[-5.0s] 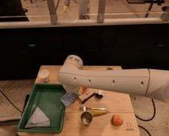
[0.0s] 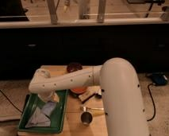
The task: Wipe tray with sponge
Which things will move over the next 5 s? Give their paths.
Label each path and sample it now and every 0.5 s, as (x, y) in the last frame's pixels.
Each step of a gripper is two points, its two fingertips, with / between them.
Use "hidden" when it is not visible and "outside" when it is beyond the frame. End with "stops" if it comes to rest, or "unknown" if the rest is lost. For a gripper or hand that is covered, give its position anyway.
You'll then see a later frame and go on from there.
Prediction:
blue sponge: (49, 109) (49, 109) (49, 109) (49, 110) (49, 110) (48, 110) (48, 110) (50, 109) (54, 106) (51, 106) (49, 105)
robot's right gripper: (51, 104)/(49, 104) (50, 105)/(48, 105) (50, 106)/(48, 106) (50, 106)/(47, 106) (51, 106)/(48, 106) (50, 106)/(48, 106) (50, 106)/(48, 106) (51, 106)/(49, 106) (56, 102)/(54, 102) (54, 97)/(52, 97) (50, 102)/(48, 102)

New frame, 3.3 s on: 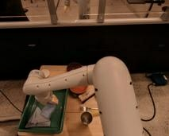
blue sponge: (48, 111) (52, 108) (52, 106) (50, 106) (53, 107) (56, 103) (51, 102) (54, 104) (58, 105) (56, 101) (55, 103)
robot's right gripper: (50, 106)/(48, 106) (54, 104)/(52, 104) (56, 98)/(54, 98) (51, 98)/(49, 99) (53, 104)/(51, 104) (58, 99)/(56, 99) (51, 98)/(49, 99) (51, 104)/(49, 104) (61, 101)/(59, 101) (56, 96)/(53, 96) (47, 99)/(45, 99)

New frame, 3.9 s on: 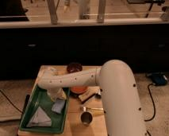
blue sponge: (58, 106) (57, 100) (55, 103) (54, 106) (55, 104) (54, 100) stops
robot's right gripper: (59, 102)/(57, 103) (58, 97)/(56, 97) (47, 97)/(45, 97) (50, 104)/(48, 105) (57, 100)/(55, 100) (54, 97)/(52, 97) stops

